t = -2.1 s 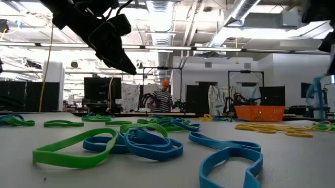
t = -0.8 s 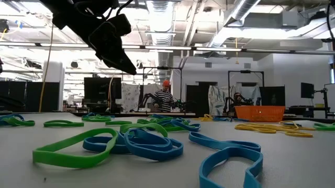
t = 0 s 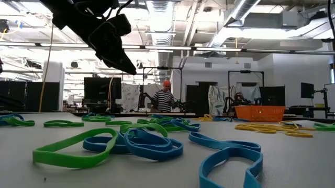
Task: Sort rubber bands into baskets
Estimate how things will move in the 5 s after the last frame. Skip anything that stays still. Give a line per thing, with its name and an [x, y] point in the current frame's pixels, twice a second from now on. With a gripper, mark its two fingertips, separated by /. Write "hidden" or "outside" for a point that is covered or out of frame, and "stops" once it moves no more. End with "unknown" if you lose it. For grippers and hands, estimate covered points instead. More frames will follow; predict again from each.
blue rubber band: [291, 125] [291, 125] [291, 125] [291, 125] [291, 125] [288, 122] [295, 112] [321, 79] hidden hidden hidden
robot's right gripper: outside outside outside [312, 108]/[309, 106] [295, 129]/[296, 127] [290, 130]/[290, 130] [293, 110]/[293, 110] [320, 72]/[320, 72] outside outside outside

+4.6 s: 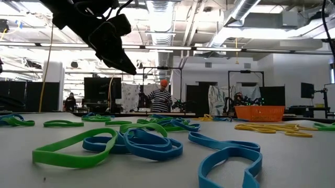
robot's right gripper: outside outside outside outside outside outside outside [249, 86]/[253, 83] [232, 101]/[239, 101] [227, 106]/[235, 106] [228, 121]/[235, 120]

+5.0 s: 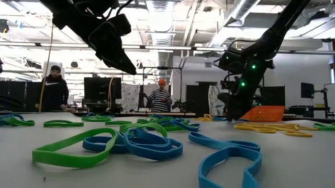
blue rubber band: [222, 119] [222, 119] [222, 119] [221, 118] [216, 113] [247, 82] [326, 63] hidden hidden hidden hidden
robot's right gripper: [228, 121]/[235, 120] [222, 119]/[222, 119] [220, 118]/[223, 119] [225, 122]/[227, 122] [217, 110]/[217, 110] [246, 76]/[246, 77] outside outside outside outside outside

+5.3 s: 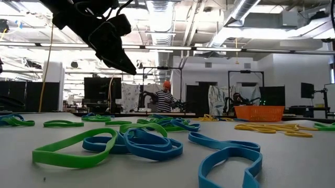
blue rubber band: [224, 143] [224, 143] [224, 143] [224, 143] [219, 140] [216, 130] [216, 116] hidden hidden hidden hidden
robot's right gripper: outside outside/[332, 57] [271, 87]/[245, 95] [211, 113]/[196, 114] [192, 146]/[178, 142] [198, 143]/[198, 143] [245, 63]/[244, 63] outside outside outside outside

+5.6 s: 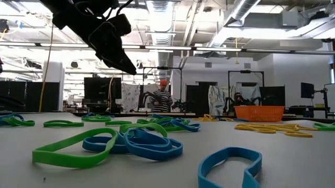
blue rubber band: [230, 169] [230, 169] [230, 169] [230, 169] [230, 169] [230, 169] [227, 170] [219, 172] [299, 77] hidden hidden
robot's right gripper: outside outside outside outside/[296, 35] [272, 68]/[240, 78] [276, 127]/[225, 125] [251, 174]/[207, 157] [242, 179]/[241, 178] [320, 74]/[319, 74] outside outside

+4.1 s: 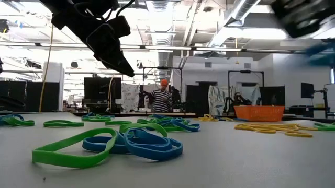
blue rubber band: [153, 145] [153, 145] [153, 145] [153, 145] [153, 145] [153, 145] [153, 145] [153, 145] [153, 145] [151, 145] [145, 143]
robot's right gripper: outside outside outside outside outside outside outside outside [270, 52]/[225, 71] [201, 136]/[179, 133] [179, 156]/[171, 151]

